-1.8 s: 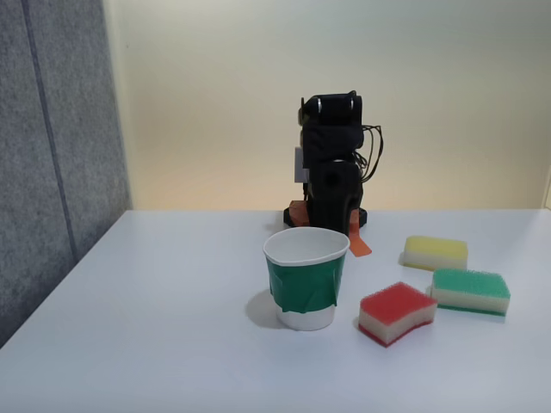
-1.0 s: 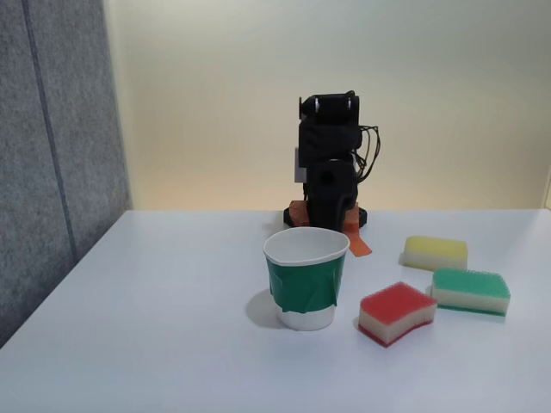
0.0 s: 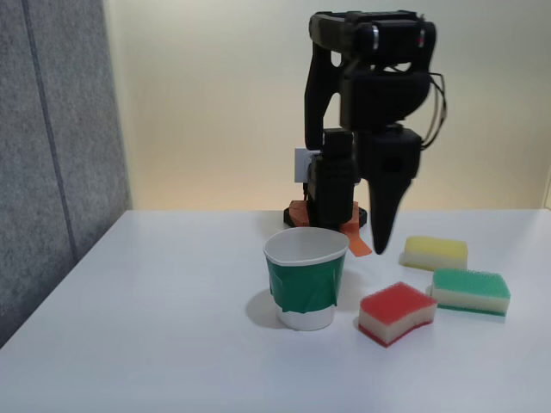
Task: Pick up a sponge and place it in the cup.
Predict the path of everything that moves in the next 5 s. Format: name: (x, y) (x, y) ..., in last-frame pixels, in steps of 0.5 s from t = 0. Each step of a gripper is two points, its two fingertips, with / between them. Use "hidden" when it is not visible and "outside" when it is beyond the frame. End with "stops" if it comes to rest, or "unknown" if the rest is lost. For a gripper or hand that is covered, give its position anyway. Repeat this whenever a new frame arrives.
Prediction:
red and white sponge: (398, 314) (398, 314) (398, 314) (398, 314) (398, 315) (398, 315) (401, 297) (402, 211) (314, 176) (307, 192) (325, 209)
black robot gripper: (380, 254)/(376, 248) (406, 265)/(399, 252) (419, 296)/(399, 261) (409, 303)/(387, 260) (408, 311)/(391, 276) (407, 318)/(395, 293) (410, 306)/(401, 289) (411, 224)/(402, 213) (321, 191)/(319, 182) (314, 204)/(314, 195) (332, 222)/(326, 207)

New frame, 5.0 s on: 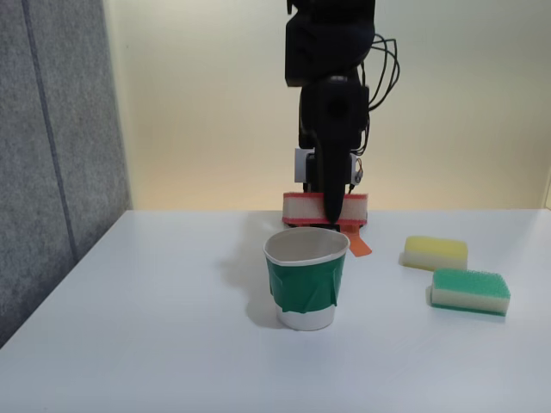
red and white sponge: (325, 209) (305, 268) (304, 268) (304, 268) (303, 273) (302, 278) stops
black robot gripper: (332, 222)/(326, 207) (319, 216)/(318, 205) (326, 221)/(323, 212) (326, 229)/(325, 222) (322, 238)/(324, 234) (323, 248)/(324, 244) (319, 258)/(319, 250) (325, 258)/(324, 250) stops

